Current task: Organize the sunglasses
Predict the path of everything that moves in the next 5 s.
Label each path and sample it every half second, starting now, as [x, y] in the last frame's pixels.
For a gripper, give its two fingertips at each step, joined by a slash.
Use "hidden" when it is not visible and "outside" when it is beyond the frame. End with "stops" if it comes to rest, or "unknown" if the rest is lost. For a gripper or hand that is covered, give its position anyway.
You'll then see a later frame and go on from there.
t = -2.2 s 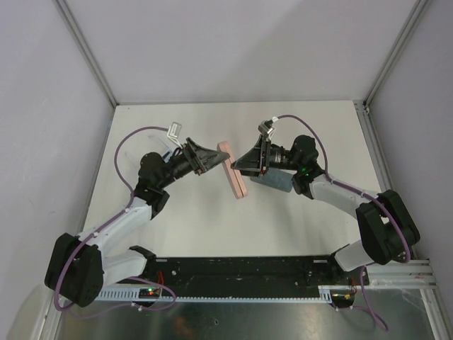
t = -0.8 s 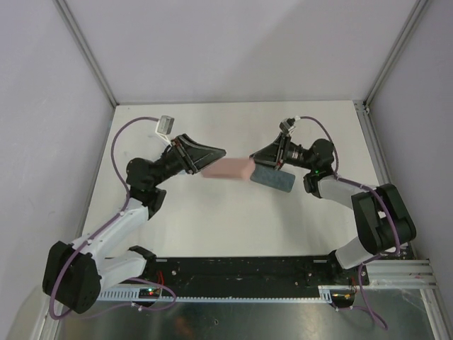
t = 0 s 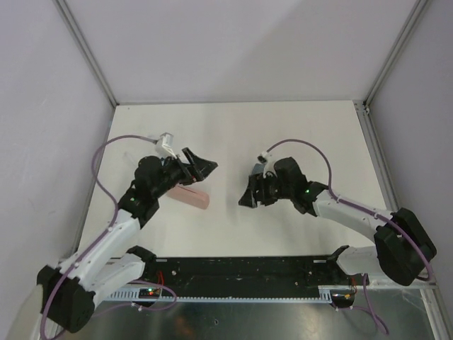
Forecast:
pink glasses case: [185, 195] [185, 195] [189, 191] [217, 181] [238, 175] [238, 176] [237, 178] [237, 179] [240, 179] [246, 175] [245, 180]
robot's left gripper: [201, 167]/[216, 163] [148, 181]/[166, 168] [137, 186]/[157, 172] [170, 186]/[188, 175] [215, 184]/[224, 171] [226, 177]/[233, 166] [228, 181]/[237, 169] [230, 178]/[237, 168] [231, 178]/[239, 172] [243, 167]/[245, 167] [246, 168]/[244, 172]
robot's right gripper: [239, 202]/[252, 199] [207, 206]/[221, 192] [198, 197]/[201, 193] [223, 191]/[228, 187] [244, 183]/[250, 181] [245, 185]/[251, 183] [244, 186]/[250, 184] [243, 188]/[249, 186] [249, 181]/[268, 176] [253, 187]/[259, 182] [249, 191]/[249, 182]

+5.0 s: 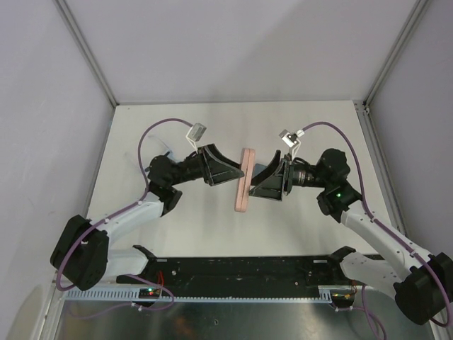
pink glasses case: [245, 180] [245, 181] [245, 182] [246, 185] [247, 188] [246, 192] [244, 196] [250, 188] [257, 190] [244, 196] [228, 204]
robot's left gripper: [246, 169]/[244, 172] [248, 170]/[245, 174] [249, 171]/[247, 174] [249, 174]/[248, 177] [244, 180]/[249, 180] [236, 195]/[248, 196] [232, 190]/[243, 189] [237, 179]/[243, 177] [233, 176]/[240, 174] [195, 177]/[211, 170] [167, 184]/[186, 171]
robot's right gripper: [249, 191]/[249, 182] [246, 189]/[247, 180] [244, 187]/[246, 179] [246, 186]/[247, 180] [249, 188]/[256, 188] [250, 201]/[263, 203] [254, 191]/[268, 191] [258, 190]/[263, 187] [258, 185]/[258, 185] [243, 192]/[244, 192] [218, 193]/[232, 193]

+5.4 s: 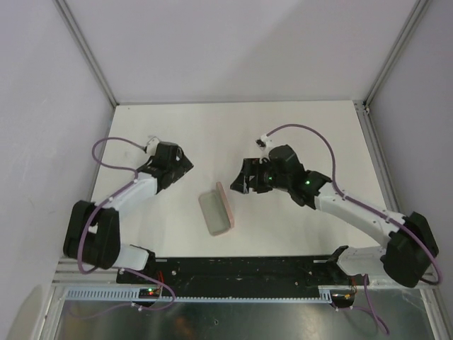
light blue cleaning cloth: hidden hidden hidden hidden [199, 207] [214, 216] [245, 234] [269, 223] stops
robot's left gripper: [172, 178]/[188, 165] [178, 169]/[189, 157] [183, 171]/[183, 171] [187, 198]/[187, 198] [201, 214]/[201, 214] [218, 220]/[218, 220] [252, 232]/[252, 232] [252, 205]/[268, 208] [252, 216]/[263, 220] [259, 224]/[259, 224] [261, 233]/[261, 233]
robot's right gripper: [232, 186]/[247, 185] [253, 187]/[268, 186] [261, 189]/[276, 188] [257, 200]/[271, 199] [239, 211]/[252, 209] [237, 207]/[250, 205] [272, 190]/[286, 192] [286, 200]/[302, 203] [289, 214]/[295, 216] [281, 214]/[281, 214] [278, 211]/[278, 211]

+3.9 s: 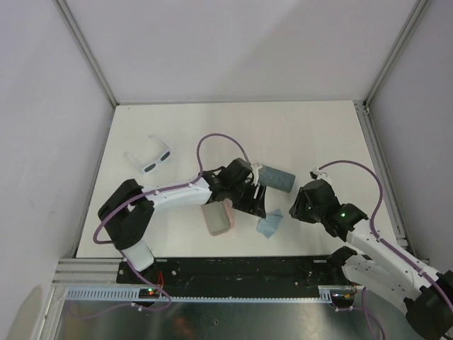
robot's left gripper: [252, 212]/[265, 216] [257, 221]/[259, 221] [262, 233]/[262, 233] [264, 229]/[264, 229] [262, 230]/[262, 230] [265, 231]/[265, 231] [267, 237]/[267, 237] [268, 237]/[268, 237] [269, 237]/[269, 237] [268, 238]/[268, 238] [266, 232]/[268, 234]
robot's right gripper: [290, 211]/[297, 213] [283, 216]/[283, 216] [278, 211]/[278, 211] [274, 208]/[274, 208] [275, 209]/[275, 209] [285, 203]/[285, 203] [276, 202]/[276, 202] [274, 206]/[274, 206] [279, 200]/[279, 200] [287, 197]/[290, 198] [284, 202]/[286, 203]

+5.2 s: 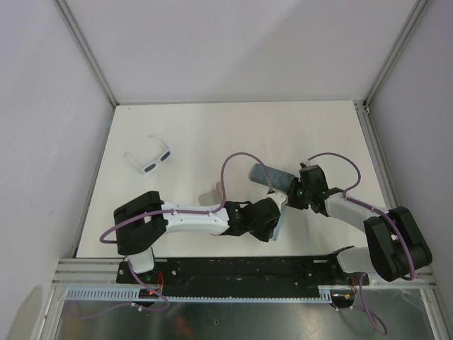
light blue cleaning cloth: [276, 222] hidden hidden hidden hidden hidden [255, 202] [227, 195] hidden hidden hidden
robot's left gripper: [269, 233]/[272, 235] [275, 233]/[280, 236] [273, 235]/[278, 239] [276, 234]/[280, 237] [277, 237]/[277, 237] [277, 228]/[277, 228] [254, 213]/[254, 213] [230, 210]/[230, 210] [215, 220]/[215, 220] [209, 228]/[209, 228] [212, 229]/[212, 229]
robot's right gripper: [282, 202]/[285, 203] [284, 204]/[286, 205] [283, 204]/[283, 204] [283, 205]/[283, 205] [283, 205]/[283, 205] [280, 190]/[280, 190] [257, 174]/[257, 174] [222, 176]/[222, 176] [207, 186]/[207, 186] [199, 191]/[199, 191] [202, 195]/[202, 195]

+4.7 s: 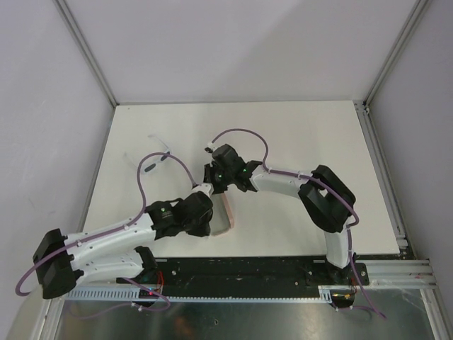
pink glasses case: [217, 209] [218, 209] [219, 209] [220, 209] [221, 208] [224, 207] stops
light blue cleaning cloth: hidden hidden [213, 216] hidden hidden hidden [222, 212] stops
white sunglasses: [151, 157] [151, 157] [151, 157] [151, 157] [151, 157] [151, 157] [151, 157] hidden [151, 157] [151, 157] [159, 165]
robot's left gripper: [209, 229]/[209, 229] [214, 229]/[214, 229] [221, 226]/[221, 226] [223, 226]/[223, 226] [226, 225]/[226, 225] [223, 223]/[233, 224] [206, 202]/[215, 201] [160, 175]/[179, 164] [153, 157]/[176, 152] [153, 160]/[173, 157] [165, 163]/[165, 163]
robot's right gripper: [200, 194]/[200, 194] [203, 195]/[203, 195] [207, 192]/[207, 192] [208, 192]/[208, 192] [209, 191]/[209, 191] [204, 187]/[211, 185] [208, 178]/[216, 176] [229, 163]/[240, 162] [244, 163]/[258, 162] [252, 166]/[265, 164] [254, 170]/[267, 168]

